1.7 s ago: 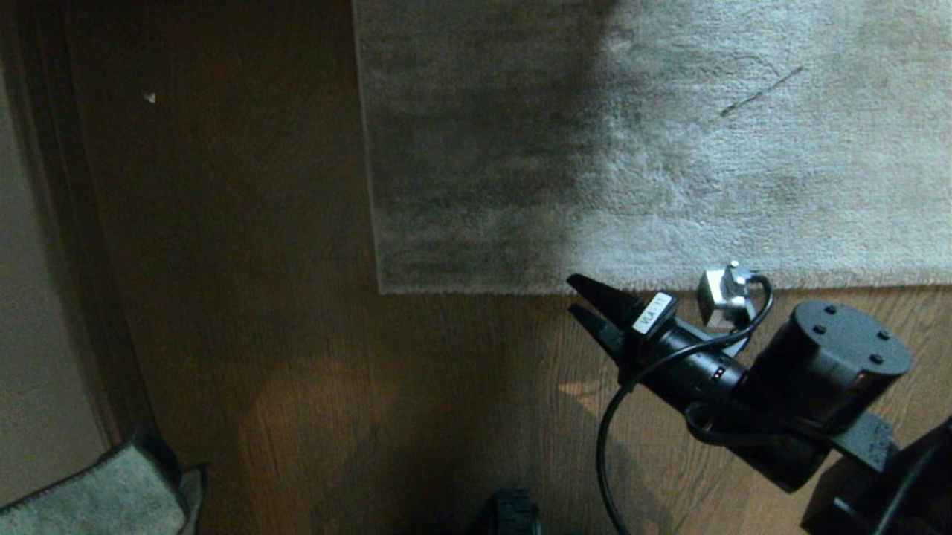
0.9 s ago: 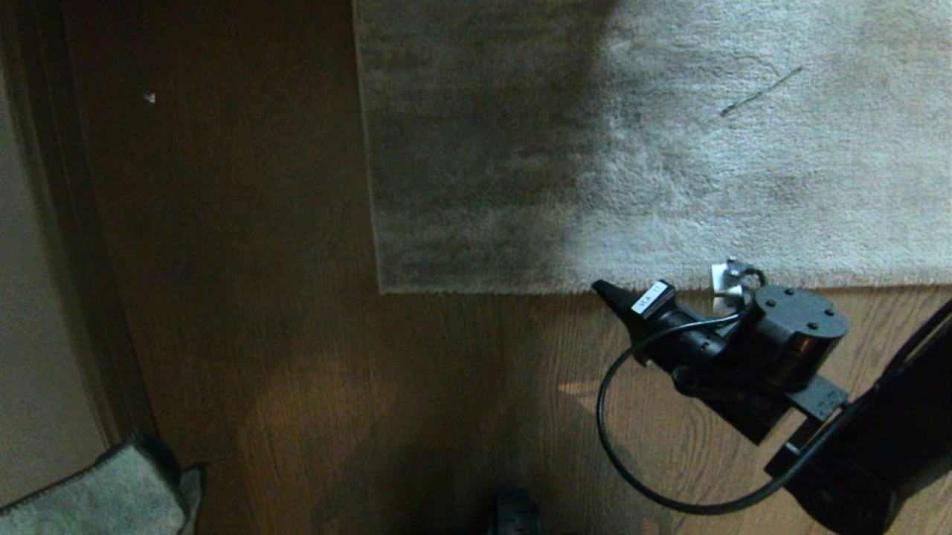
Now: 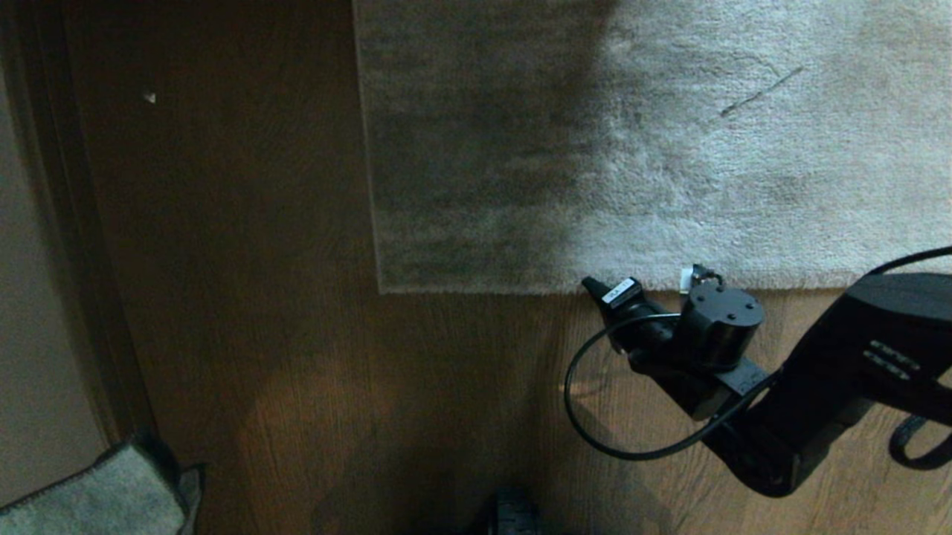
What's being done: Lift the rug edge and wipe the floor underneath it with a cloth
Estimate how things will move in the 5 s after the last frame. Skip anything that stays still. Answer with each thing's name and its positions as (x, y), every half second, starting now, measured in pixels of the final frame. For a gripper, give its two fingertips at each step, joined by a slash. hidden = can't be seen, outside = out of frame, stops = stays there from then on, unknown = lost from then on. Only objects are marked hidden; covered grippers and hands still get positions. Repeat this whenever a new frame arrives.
robot's right gripper: (588, 279)/(589, 280) (587, 284)/(588, 285) (595, 273)/(595, 274) (632, 252)/(632, 253) (705, 297)/(705, 297) (817, 312)/(819, 312) outside outside outside outside outside

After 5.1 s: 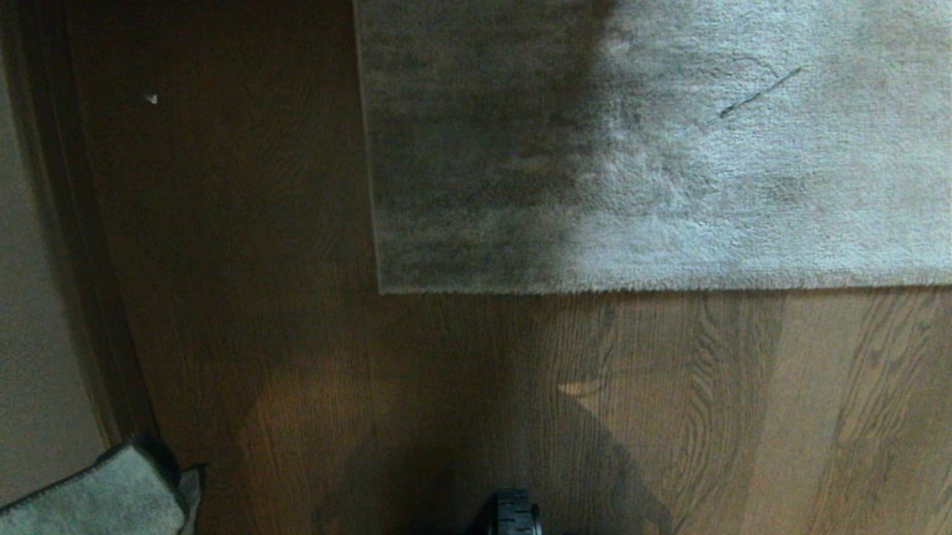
grey cloth: (67, 534) (67, 534) (62, 534) (57, 534) (42, 485) (85, 474) (149, 474) (207, 435) (254, 379) (268, 336) (275, 303)
robot's left gripper: outside outside outside outside outside (59, 460)/(65, 461) (125, 477)/(130, 478) (188, 437)/(193, 438) (245, 365)/(249, 365) (264, 322)/(267, 322) (255, 299)/(258, 299)

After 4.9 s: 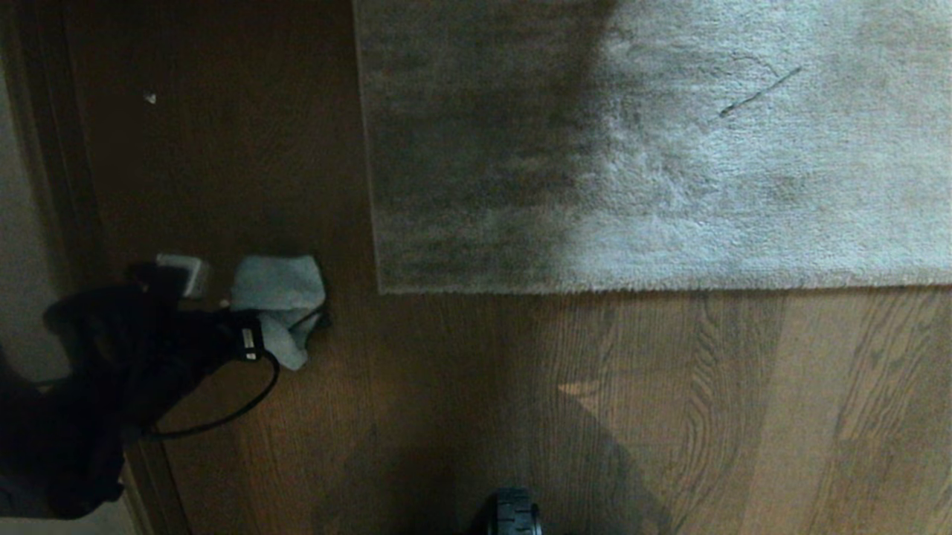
grey cloth: (278, 305) (268, 298) (257, 292) stops
robot's left gripper: (260, 302)/(263, 302) (239, 290)/(243, 290) (227, 288)/(251, 289) (209, 286)/(264, 288) (200, 276)/(268, 280) (197, 277)/(269, 281) (200, 288)/(274, 293) (193, 293)/(270, 298) (163, 312)/(247, 316) (170, 309)/(220, 311) (179, 329)/(181, 330)

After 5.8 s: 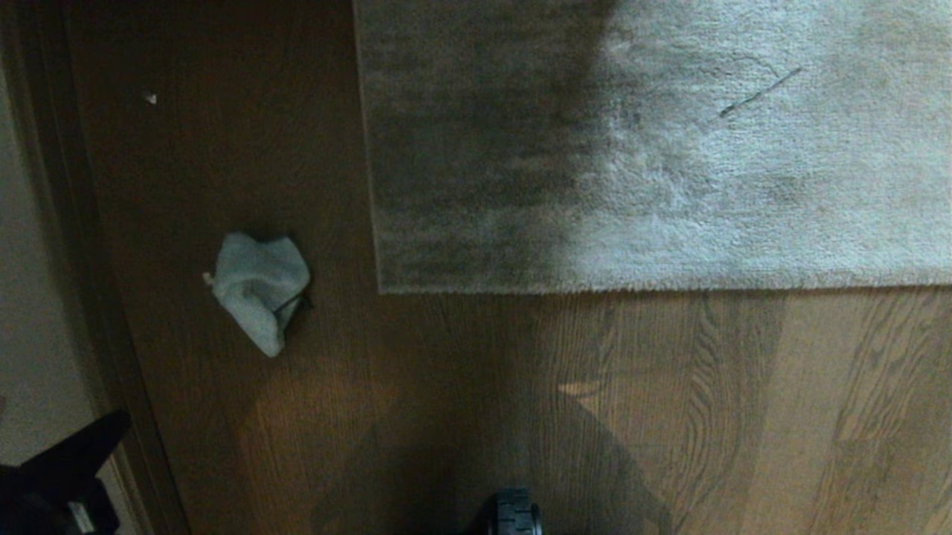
grey cloth: (262, 288) (262, 288) (262, 288) (262, 288) (262, 288) (262, 288) (269, 293) (280, 301) (290, 309) (304, 322) (317, 337)
robot's left gripper: (137, 414)/(139, 414) (88, 534)/outside outside outside outside stops

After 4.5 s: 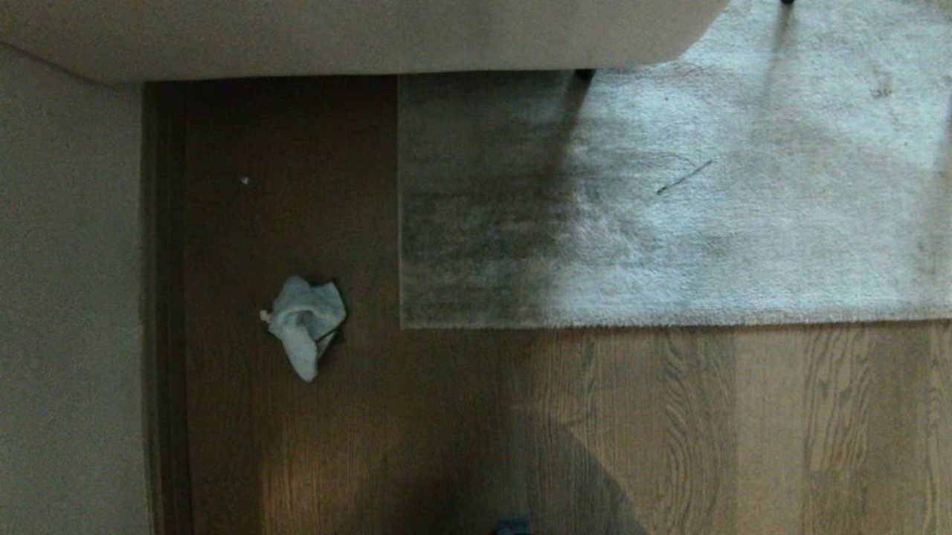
grey cloth: (305, 322) (317, 338) (327, 354) (336, 372) (342, 389) (347, 409) (351, 429) (353, 450) (354, 470) (355, 482) (355, 488)

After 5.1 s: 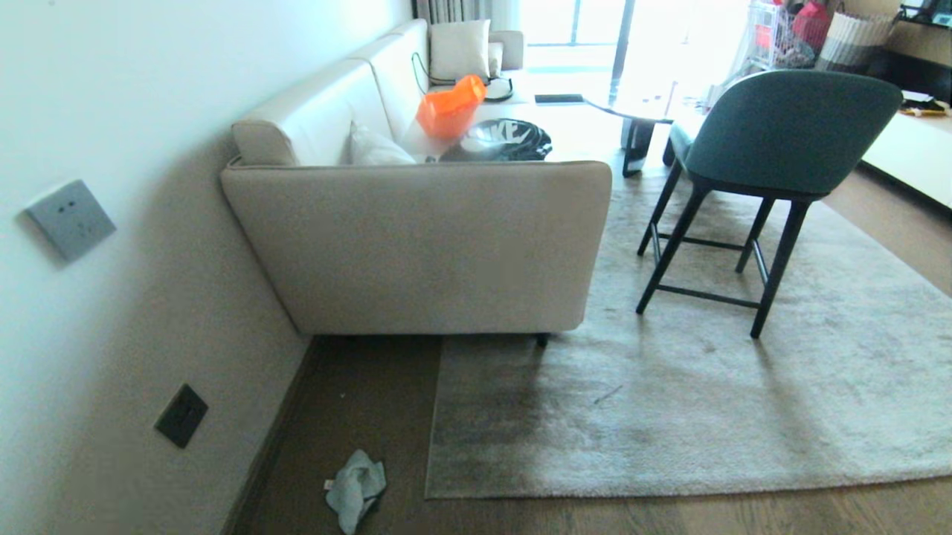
grey cloth: (355, 489) (355, 489) (355, 489) (359, 495) (364, 502) (371, 511) (376, 520) (380, 528) stops

